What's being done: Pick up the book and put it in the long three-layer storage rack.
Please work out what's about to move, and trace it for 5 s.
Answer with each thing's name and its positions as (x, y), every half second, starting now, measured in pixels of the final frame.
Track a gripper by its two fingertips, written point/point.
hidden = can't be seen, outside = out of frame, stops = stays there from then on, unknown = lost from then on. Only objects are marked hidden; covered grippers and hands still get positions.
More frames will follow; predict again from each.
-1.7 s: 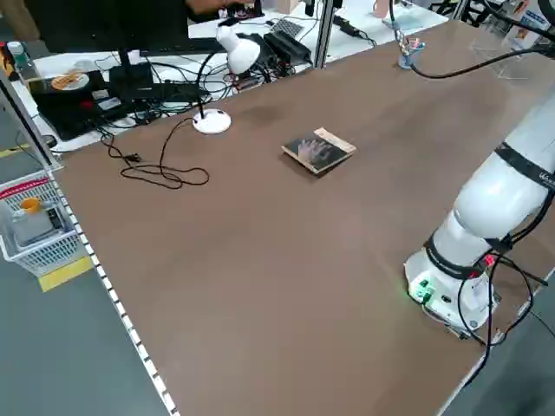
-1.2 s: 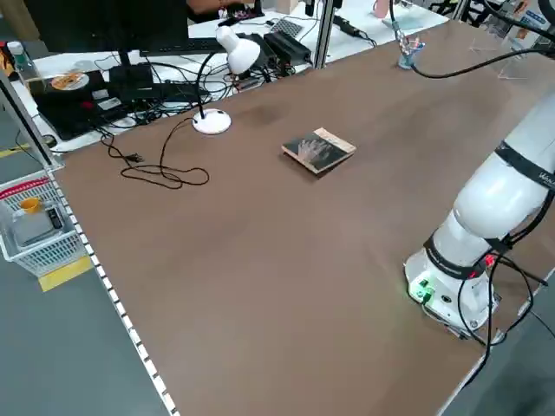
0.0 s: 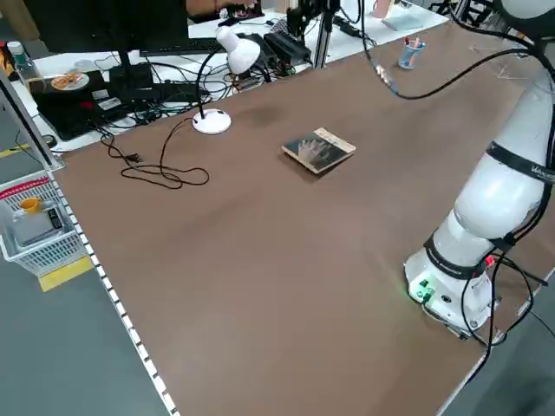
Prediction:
black robot gripper: (300, 42)/(329, 31) (294, 71)/(321, 56) (287, 100)/(314, 81) (283, 122)/(308, 102) (281, 137)/(304, 116) (280, 148)/(301, 126) (280, 155)/(299, 134) (280, 156)/(298, 136) (280, 158)/(297, 139) (283, 158)/(299, 141) (286, 159)/(301, 142)

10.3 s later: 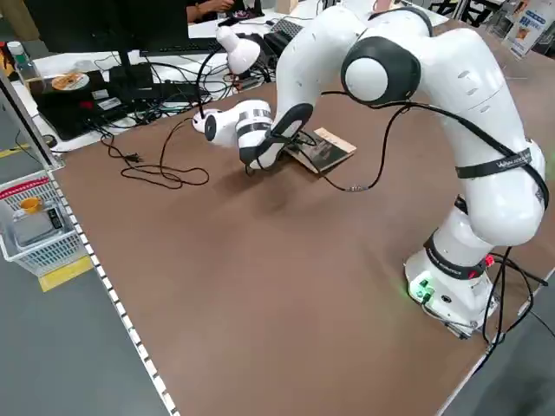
dark-covered book: (318, 151) (319, 151) (320, 151) (321, 151) (323, 143) (325, 136) (336, 110) (345, 89) hidden hidden hidden
black robot gripper: (293, 158)/(304, 145) (295, 156)/(302, 146) (296, 154)/(301, 146) (297, 153)/(300, 147) (300, 144)/(303, 138) (303, 135)/(305, 129) (315, 110)/(317, 104) (327, 85)/(329, 79) (338, 67)/(341, 61) (350, 48)/(352, 42) (365, 34)/(367, 28)

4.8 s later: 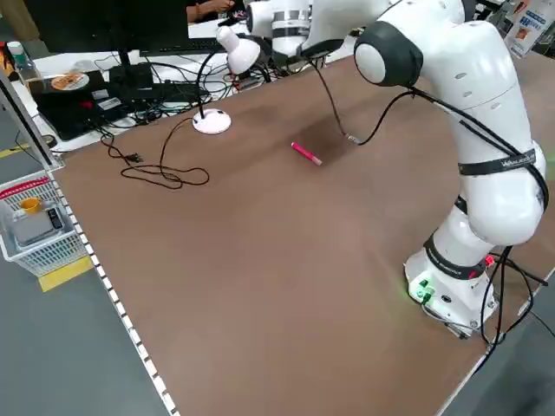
black robot gripper: (357, 36)/(359, 30) (377, 30)/(379, 24) (397, 26)/(399, 20) (418, 25)/(419, 19) (436, 26)/(438, 20) (450, 27)/(452, 21) (465, 29)/(467, 23) (466, 30)/(468, 24) stops

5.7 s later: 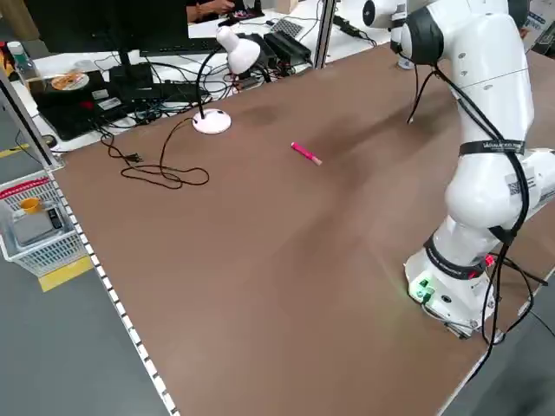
black robot gripper: (468, 33)/(470, 27) (466, 36)/(472, 24) (462, 38)/(473, 21) (461, 37)/(473, 20) (460, 36)/(472, 19) (454, 35)/(467, 17) (430, 30)/(446, 13) (407, 26)/(425, 9) (383, 27)/(405, 11) (362, 33)/(388, 19) (343, 41)/(371, 28)

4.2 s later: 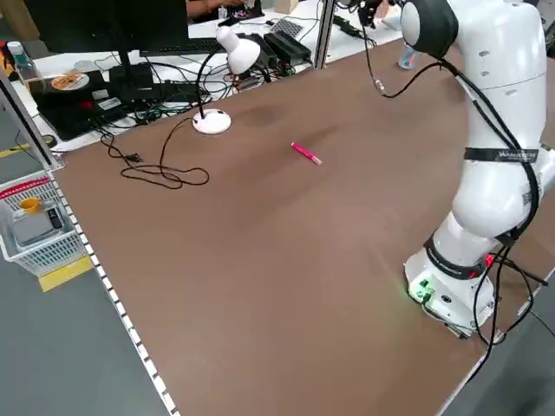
black robot gripper: (373, 29)/(398, 14) (354, 36)/(381, 23) (335, 44)/(364, 32) (321, 47)/(350, 37) (307, 49)/(337, 40) (301, 49)/(331, 43) (304, 45)/(332, 41) (303, 42)/(331, 37) (303, 39)/(331, 32) (305, 35)/(334, 28) (306, 34)/(335, 26)

